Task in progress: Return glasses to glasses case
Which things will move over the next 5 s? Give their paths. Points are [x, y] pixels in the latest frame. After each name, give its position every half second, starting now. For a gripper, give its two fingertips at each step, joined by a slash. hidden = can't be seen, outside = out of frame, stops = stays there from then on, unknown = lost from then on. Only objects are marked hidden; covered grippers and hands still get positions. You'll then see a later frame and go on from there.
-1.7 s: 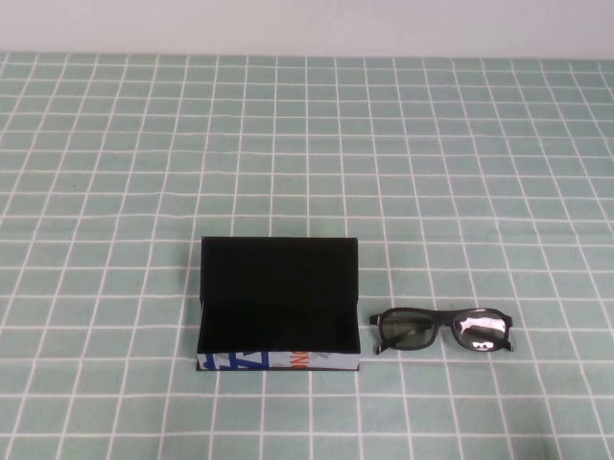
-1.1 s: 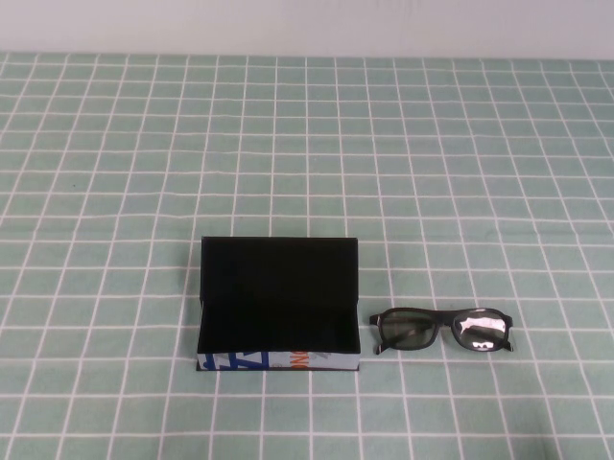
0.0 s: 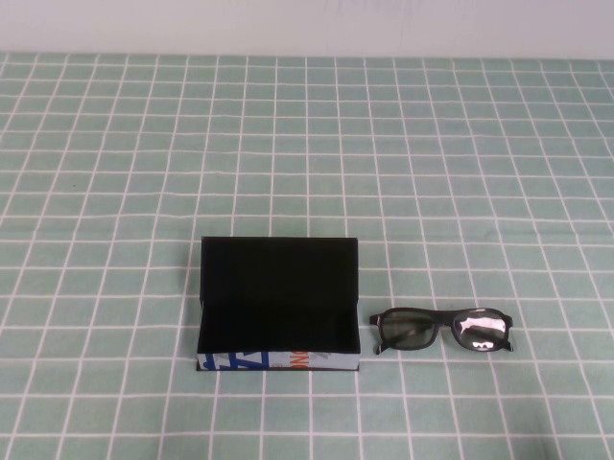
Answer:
robot's left gripper: outside outside outside outside outside outside outside outside outside [108, 316]/[108, 316] [112, 331]/[112, 331]
robot's right gripper: outside outside outside outside outside outside outside [577, 215]/[577, 215] [527, 203]/[527, 203] [474, 229]/[474, 229] [446, 302]/[448, 289]

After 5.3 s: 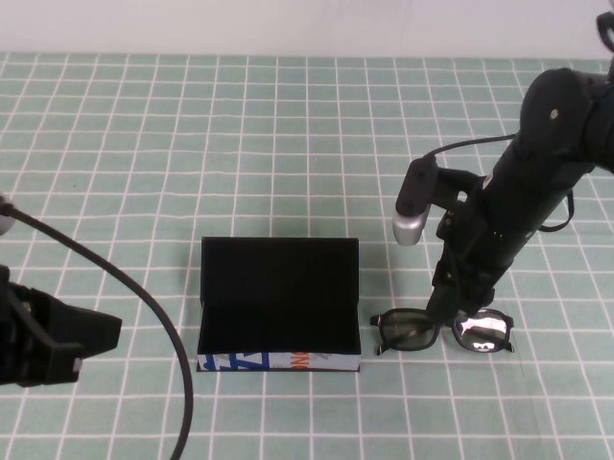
black sunglasses: [442, 330] [442, 330] [443, 335] [452, 336] [438, 232] [349, 209] [293, 302] [288, 316] [285, 326] [281, 332] [283, 342]
robot's left gripper: [112, 331]/[112, 331] [112, 333]/[112, 333] [113, 334]/[113, 334] [113, 334]/[113, 334] [114, 340]/[114, 340] [113, 337]/[113, 337] [113, 337]/[113, 337] [113, 337]/[113, 337] [113, 337]/[113, 337] [112, 337]/[112, 337] [148, 379]/[148, 379]
robot's right gripper: [435, 312]/[441, 289] [434, 327]/[439, 305] [430, 326]/[432, 318] [437, 331]/[437, 329] [425, 221]/[425, 220] [341, 202]/[342, 201] [285, 299]/[285, 297] [278, 309]/[278, 308] [278, 321]/[278, 318] [273, 310]/[274, 300] [286, 184]/[286, 184]

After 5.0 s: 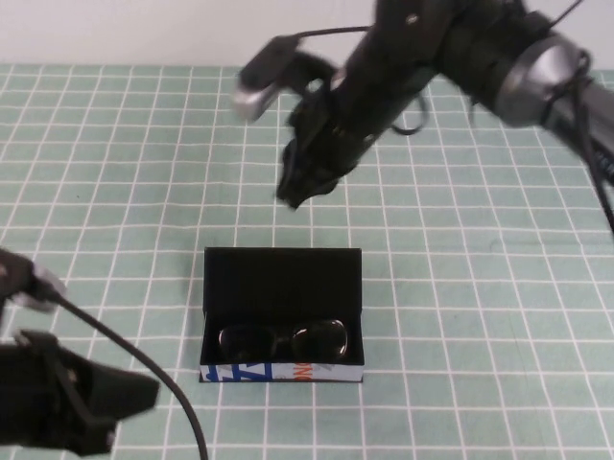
black glasses case with printed side: [282, 314] [282, 314] [281, 310] [279, 304] [282, 313] [282, 319] [279, 333] [277, 340] [277, 340] [276, 337] [278, 326]
robot's left gripper: [148, 379]/[148, 379] [211, 394]/[211, 394] [242, 371]/[242, 371] [243, 370]/[243, 370] [242, 370]/[242, 370] [242, 370]/[242, 370] [242, 370]/[242, 370] [252, 376]/[252, 376] [245, 363]/[245, 363] [181, 277]/[181, 277] [196, 289]/[196, 289]
robot's right gripper: [286, 184]/[286, 184] [328, 147]/[328, 147] [319, 204]/[319, 204] [302, 218]/[302, 218] [292, 260]/[292, 260] [283, 256]/[283, 256] [302, 313]/[302, 313] [308, 343]/[308, 343] [297, 313]/[297, 313] [340, 394]/[340, 394] [343, 352]/[343, 352]

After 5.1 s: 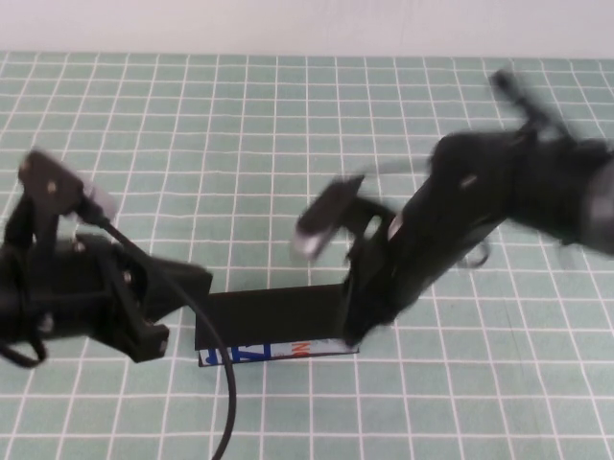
robot's left gripper: [205, 282]/[205, 282] [161, 166]/[161, 166] [148, 221]/[148, 221] [154, 217]/[154, 217] [154, 217]/[154, 217] [154, 217]/[154, 217] [131, 176]/[131, 176] outside outside outside outside
robot's right gripper: [344, 320]/[345, 320] outside outside outside outside stops

